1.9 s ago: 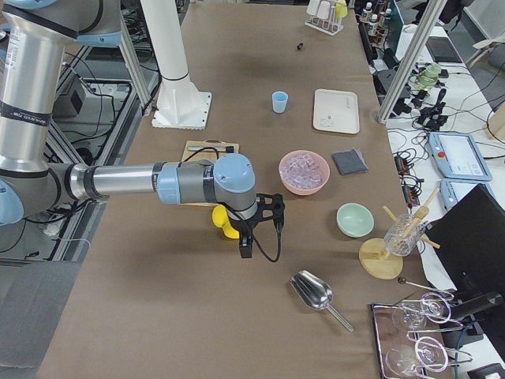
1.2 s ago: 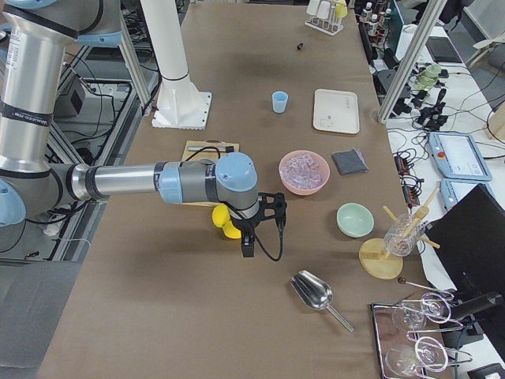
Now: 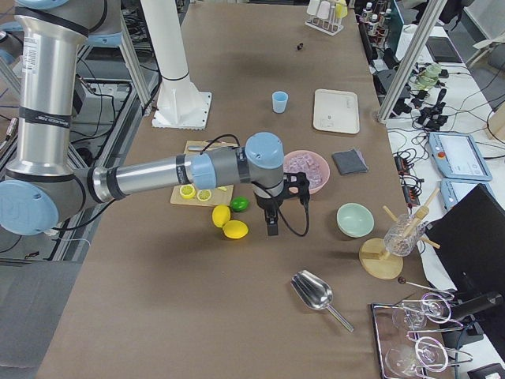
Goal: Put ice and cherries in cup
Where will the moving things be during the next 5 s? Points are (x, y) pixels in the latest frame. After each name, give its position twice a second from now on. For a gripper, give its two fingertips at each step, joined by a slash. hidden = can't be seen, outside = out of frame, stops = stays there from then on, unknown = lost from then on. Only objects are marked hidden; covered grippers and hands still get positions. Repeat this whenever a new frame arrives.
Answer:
robot's right gripper: (271, 204)/(275, 229) (288, 167)/(298, 185) (289, 165)/(301, 179) (291, 169)/(304, 181) (294, 174)/(303, 183) (298, 176)/(301, 179) (301, 149)/(304, 152) (294, 104)/(295, 107) (286, 85)/(286, 87) (284, 86)/(284, 88) (279, 89)/(280, 98)

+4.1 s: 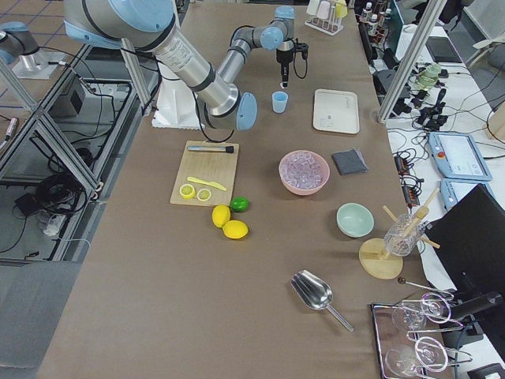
robot's right gripper: (285, 84)/(285, 87) (283, 85)/(283, 89) (279, 94)/(280, 104) (287, 131)/(294, 144) (303, 159)/(311, 173) (304, 166)/(312, 179) (300, 169)/(307, 180) (300, 171)/(305, 180) (299, 175)/(304, 182) (301, 176)/(304, 180) (303, 149)/(305, 153)

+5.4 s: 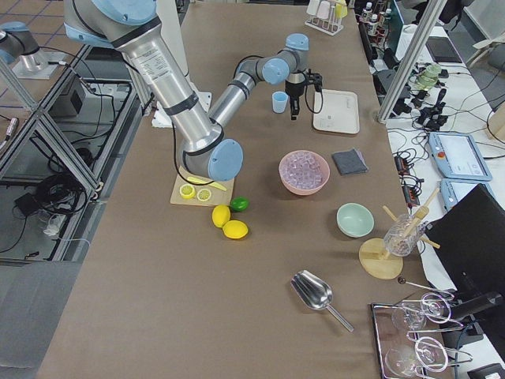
robot's right gripper: (293, 115)/(293, 119) (282, 80)/(282, 83) (280, 84)/(280, 87) (279, 83)/(278, 91) (279, 102)/(280, 114) (286, 133)/(292, 145) (292, 155)/(302, 167) (296, 168)/(306, 179) (293, 173)/(303, 183) (292, 179)/(300, 186) (291, 181)/(299, 187)

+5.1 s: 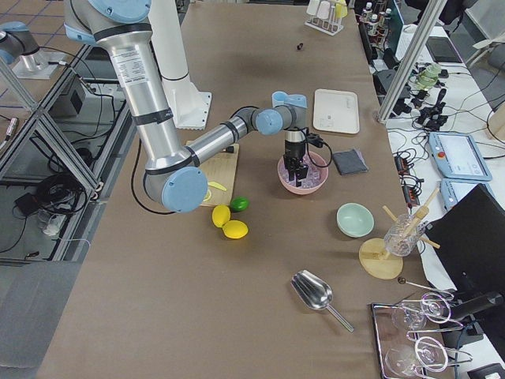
robot's right gripper: (292, 181)/(299, 186) (293, 181)/(300, 186) (295, 184)/(302, 189) (295, 183)/(301, 188) (294, 183)/(300, 188) (294, 185)/(300, 189) (296, 186)/(300, 189) (303, 171)/(308, 176) (304, 152)/(306, 161) (309, 155)/(305, 165) (314, 158)/(308, 168)

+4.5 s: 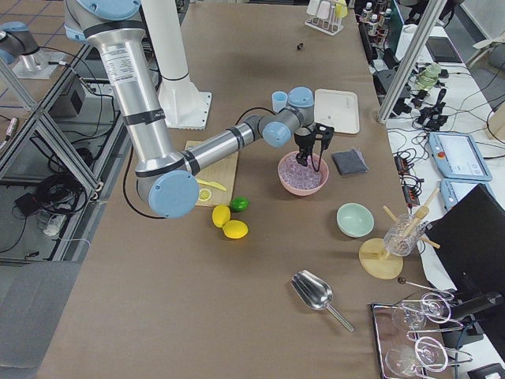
robot's right gripper: (310, 156)/(305, 166) (315, 158)/(308, 168) (312, 162)/(305, 171) (306, 162)/(299, 171) (302, 159)/(296, 167) (301, 156)/(295, 164) (300, 156)/(295, 164) (299, 159)/(297, 163) (306, 152)/(303, 157) (302, 108)/(299, 112) (286, 80)/(283, 83)

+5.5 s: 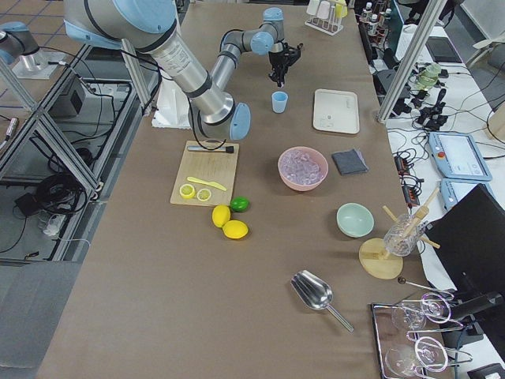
robot's left gripper: outside outside outside outside outside outside/(303, 6) (305, 17)/(303, 23) (308, 24)/(307, 31) (307, 30)/(305, 36) (304, 38)/(301, 45) (303, 41)/(300, 49)
robot's right gripper: (282, 84)/(280, 87) (283, 84)/(277, 92) (286, 90)/(282, 104) (316, 131)/(320, 149) (326, 204)/(340, 230) (265, 246)/(275, 276) (262, 233)/(269, 262) (269, 233)/(268, 263) (271, 228)/(270, 257) (272, 222)/(272, 250) (273, 220)/(273, 249)

